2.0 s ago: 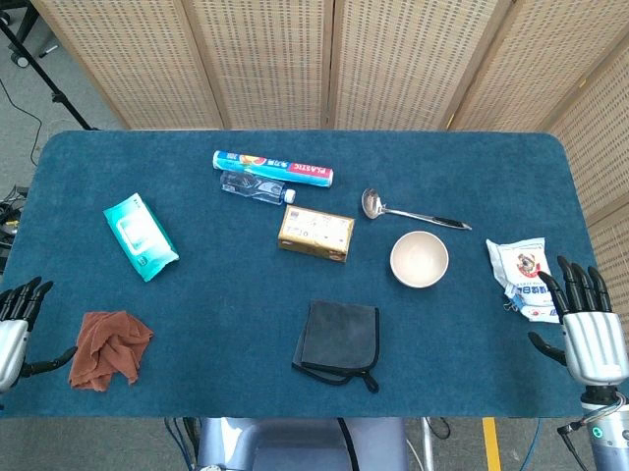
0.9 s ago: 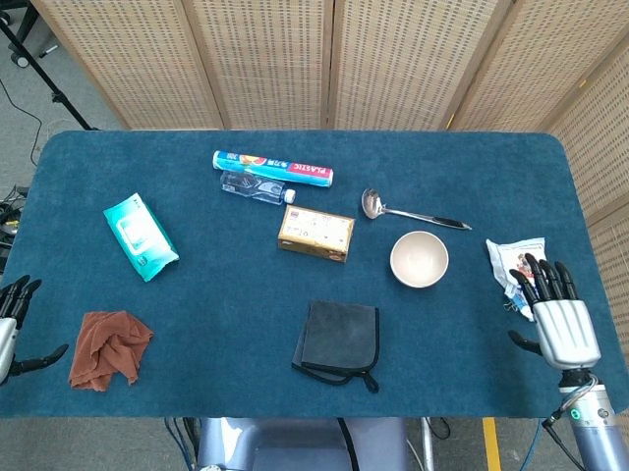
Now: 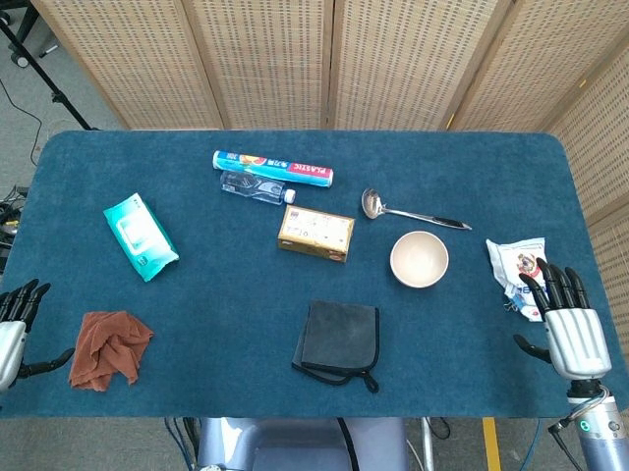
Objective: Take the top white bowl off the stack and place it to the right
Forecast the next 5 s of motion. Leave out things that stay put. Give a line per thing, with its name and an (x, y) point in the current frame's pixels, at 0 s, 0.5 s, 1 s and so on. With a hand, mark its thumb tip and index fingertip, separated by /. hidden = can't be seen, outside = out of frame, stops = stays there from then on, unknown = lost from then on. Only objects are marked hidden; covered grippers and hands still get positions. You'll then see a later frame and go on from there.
left robot hand: (73, 349)/(49, 286) (67, 347)/(42, 284) (65, 346)/(38, 283) (64, 345)/(36, 282) (63, 345)/(36, 282) (64, 346)/(37, 284) stops
right robot hand: (515, 336)/(521, 275) (479, 313)/(475, 252) (464, 290)/(461, 238) (455, 275)/(453, 238) (444, 269)/(441, 242) (433, 258)/(429, 232) (432, 247)/(428, 223) (430, 245)/(425, 223) (428, 244)/(423, 223) (424, 242)/(420, 228) (424, 241)/(421, 233)

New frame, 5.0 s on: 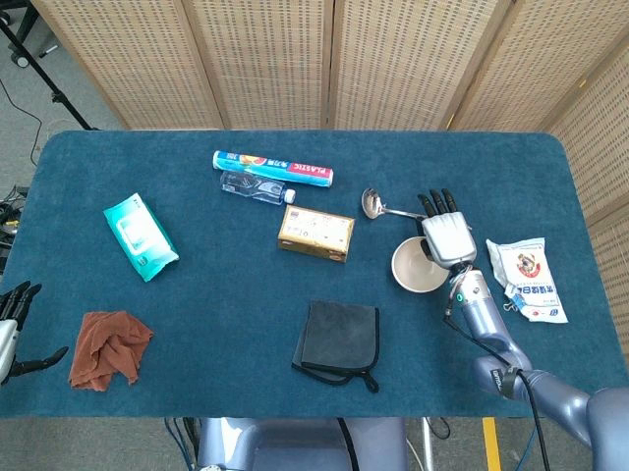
white bowl: (421, 264) (427, 266) (427, 266) (420, 258) (420, 243) (432, 230) (462, 224) (499, 241) (530, 266) (523, 299) (509, 318)
right robot hand: (424, 241)/(421, 234) (423, 244)/(420, 236) (421, 243)/(418, 237) (415, 236)/(411, 230) (411, 227)/(406, 220) (423, 214)/(418, 206) (455, 206)/(451, 198) (497, 223)/(495, 214) (532, 246)/(530, 237) (526, 279)/(524, 270) (511, 298)/(507, 289)

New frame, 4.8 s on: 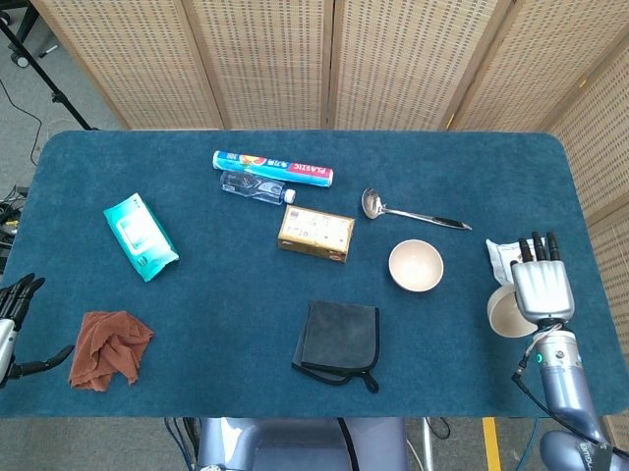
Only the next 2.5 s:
white bowl: (514, 311) (500, 328) (492, 336) (489, 328) (486, 322) (486, 321)
left robot hand: (73, 346)/(44, 280) (65, 344)/(34, 276) (60, 342)/(26, 273) (57, 340)/(21, 271) (58, 341)/(23, 272) (65, 343)/(33, 276)
right robot hand: (517, 291)/(514, 283) (501, 307)/(497, 299) (490, 315)/(486, 305) (484, 310)/(478, 288) (474, 307)/(461, 266) (470, 309)/(461, 270)

